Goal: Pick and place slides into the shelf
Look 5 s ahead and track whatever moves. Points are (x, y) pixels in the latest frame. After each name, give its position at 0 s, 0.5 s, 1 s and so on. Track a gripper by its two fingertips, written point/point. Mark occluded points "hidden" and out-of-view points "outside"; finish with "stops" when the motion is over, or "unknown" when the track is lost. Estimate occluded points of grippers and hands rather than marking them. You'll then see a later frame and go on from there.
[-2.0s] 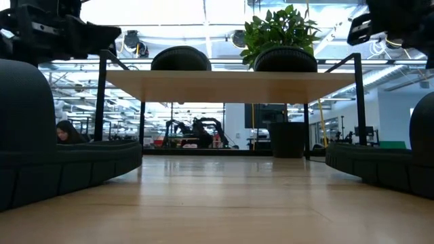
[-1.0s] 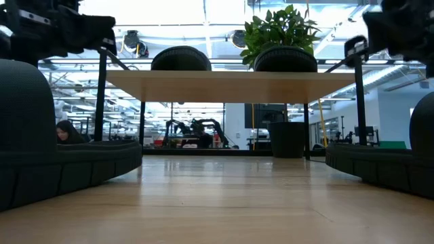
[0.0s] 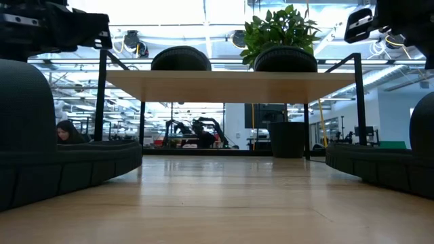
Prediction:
black slide sandal: (419, 156) (419, 156) (419, 156) (419, 156) (419, 156) (419, 156) (419, 156) (419, 156) (424, 148) (400, 129) (378, 124)
robot's left gripper: (106, 18)/(105, 18) (107, 22)/(106, 21) (107, 24)/(106, 24) (106, 27)/(106, 27) (107, 30)/(105, 29) (107, 32)/(105, 31) (106, 31)/(106, 31) (107, 32)/(105, 31) (110, 34)/(107, 34) (110, 35)/(107, 34) (109, 38)/(107, 38)
robot's right gripper: outside outside outside outside outside outside outside outside outside outside (400, 63)/(399, 64)

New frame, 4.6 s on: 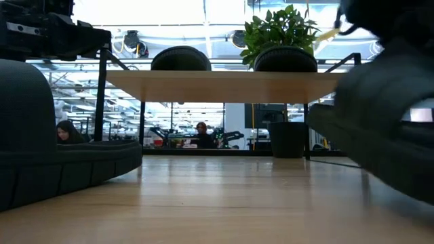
black slide sandal: (393, 125) (374, 124) (370, 140) (369, 147) (366, 161) (366, 161) (366, 161) (366, 161) (365, 161) (356, 160) (340, 154)
robot's left gripper: (110, 35)/(107, 34) (109, 38)/(107, 38) (109, 38)/(107, 38) (109, 39)/(106, 39) (109, 41)/(106, 40) (112, 43)/(109, 43) stops
robot's right gripper: outside (395, 65)/(395, 66) (376, 85)/(372, 90) (380, 79)/(357, 103) (394, 46)/(361, 79) outside outside outside outside outside (395, 207)/(395, 207)

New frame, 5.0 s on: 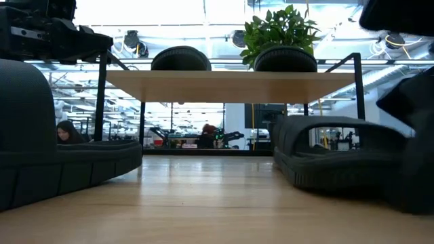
black slide sandal: (340, 154) (329, 152) (320, 150) (316, 150) (315, 150) (315, 150) (314, 150) (311, 150) stops
robot's right gripper: (395, 207)/(395, 207) (349, 173)/(349, 173) (332, 183)/(332, 183) (325, 175)/(325, 175) (331, 128)/(331, 128) (418, 149)/(418, 149) (372, 176)/(372, 176) (334, 175)/(334, 175) (326, 161)/(326, 161) (344, 25)/(344, 25) outside

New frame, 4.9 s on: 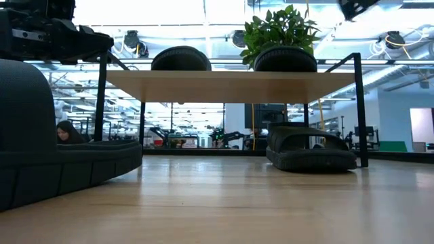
robot's left gripper: (113, 44)/(111, 44) (113, 44)/(111, 44) (113, 44)/(111, 43) (113, 41)/(111, 41) (114, 40)/(112, 40) (79, 0)/outside outside outside outside outside (8, 72)/outside
robot's right gripper: outside outside (345, 7)/(345, 7) outside (397, 7)/(397, 7) outside outside (409, 0)/(409, 0) (405, 2)/(405, 2) stops

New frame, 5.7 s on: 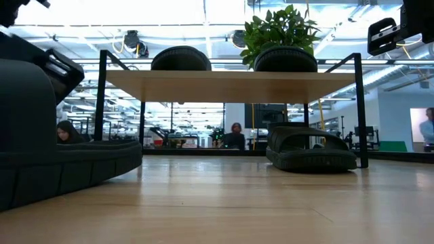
black slide sandal: (34, 144) (49, 133) (88, 125) (88, 103) (88, 80) (102, 101) (130, 146) (129, 148) (112, 150) (112, 150) (122, 150)
robot's left gripper: outside outside (80, 59)/(80, 59) (100, 60)/(100, 60) (84, 19)/(84, 19) (97, 63)/(97, 63) (134, 100)/(134, 100) (152, 110)/(137, 101) (166, 69)/(147, 59) (49, 2)/(45, 0) outside

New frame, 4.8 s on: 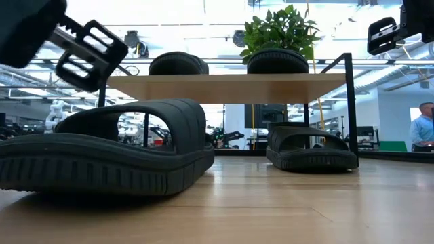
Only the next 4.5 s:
black slide sandal: (112, 150) (138, 149) (164, 148) (177, 147) stops
robot's left gripper: outside outside (132, 141)/(132, 141) (180, 145)/(180, 145) (187, 153)/(187, 153) (173, 91)/(171, 91) (161, 143)/(160, 143) (165, 155)/(165, 155) (143, 76)/(143, 76) (108, 41)/(108, 41)
robot's right gripper: (405, 3)/(405, 3) (405, 3)/(405, 3) (405, 3)/(405, 3) (405, 3)/(405, 3) (405, 3)/(405, 3) (405, 4)/(405, 4) (404, 5)/(404, 5) (404, 5)/(404, 5) (400, 7)/(400, 7) (391, 12)/(391, 12)

